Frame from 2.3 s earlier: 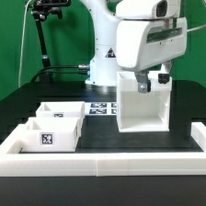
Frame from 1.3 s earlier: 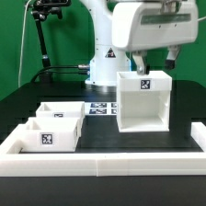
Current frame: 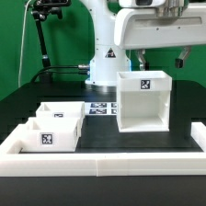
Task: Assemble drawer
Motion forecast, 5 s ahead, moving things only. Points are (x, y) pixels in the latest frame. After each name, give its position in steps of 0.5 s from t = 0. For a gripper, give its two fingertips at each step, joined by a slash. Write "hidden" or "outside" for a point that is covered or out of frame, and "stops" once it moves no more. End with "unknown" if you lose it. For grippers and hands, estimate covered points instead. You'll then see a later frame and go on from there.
white drawer housing: (144, 101) (144, 101) (144, 101) (142, 102) (140, 102) (140, 102) (139, 104) (145, 110) (148, 113) (152, 117) (157, 121)
gripper: (148, 70)/(176, 68) (148, 72)/(177, 69) (149, 79)/(176, 76) (155, 79)/(170, 78) (162, 79)/(164, 79) (162, 79)/(164, 79) (160, 79)/(162, 79) (169, 85)/(171, 84) (172, 86)/(174, 86) (178, 92)/(180, 91) (184, 95)/(186, 95)

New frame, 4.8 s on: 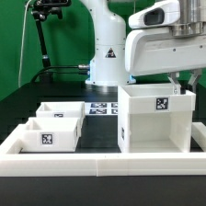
white drawer housing: (156, 122) (157, 120) (157, 118) (163, 116) (168, 114) (170, 115) (174, 117) (175, 118) (179, 119) (180, 120) (182, 122)
gripper: (184, 95)/(186, 95) (186, 95)/(188, 94) (184, 94)/(186, 94) (185, 94)/(187, 94) (178, 95)/(180, 95) (179, 95)/(180, 95) (178, 96)/(179, 96) (178, 96)/(179, 96) (182, 96)/(182, 97) (182, 97)/(183, 98) (186, 100)/(187, 100)

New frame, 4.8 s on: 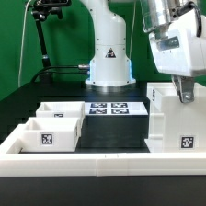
gripper: (185, 101)/(186, 101) (187, 100)/(187, 100) (185, 100)/(190, 101) (182, 99)/(197, 103) (177, 84)/(200, 83) (149, 71)/(178, 65) (139, 81)/(176, 77) (104, 83)/(141, 78) (105, 83)/(142, 79) (87, 97)/(121, 96) (81, 106)/(115, 105)

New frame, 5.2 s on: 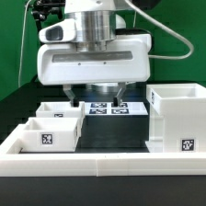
white drawer with knob: (50, 134) (50, 134) (50, 134) (50, 134) (50, 134) (51, 134) (52, 133) (52, 133) (52, 133) (53, 133) (57, 133)
gripper: (79, 106)/(113, 105) (69, 117)/(101, 117) (68, 126)/(99, 125) (68, 126)/(99, 126) (65, 130)/(96, 130) (65, 133)/(96, 132) (65, 133)/(96, 132) (65, 133)/(95, 132) (63, 134)/(92, 131) (72, 133)/(84, 132) (77, 132)/(79, 132)

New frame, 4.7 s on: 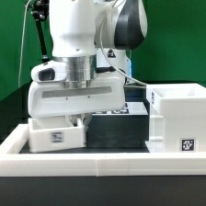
white drawer with knob: (57, 134) (57, 133) (57, 133) (61, 132) (69, 131) (89, 134) (102, 137) (107, 138) (111, 139) (124, 140) (134, 141)
gripper: (77, 133)/(80, 132) (77, 132)/(79, 132) (77, 132)/(79, 132) (79, 127)/(81, 127) (80, 129)/(81, 128) (86, 131)/(87, 130) (88, 132)/(88, 131) (93, 135)/(93, 135) (103, 137)/(103, 136) (116, 137)/(116, 136) (119, 137)/(119, 136)

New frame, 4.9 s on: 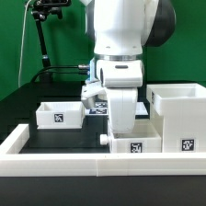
white drawer with knob: (134, 140) (135, 142) (136, 143) (139, 143) (143, 142) (147, 142) stops
gripper: (116, 137)/(116, 136) (120, 137)/(120, 137) (122, 139)/(122, 138) (126, 139)/(126, 138) (131, 139)/(131, 139) (133, 138)/(132, 134) (129, 126)/(127, 116) (100, 108)/(100, 100) (85, 112)/(86, 102) (77, 127)/(78, 115) (95, 134)/(96, 121)

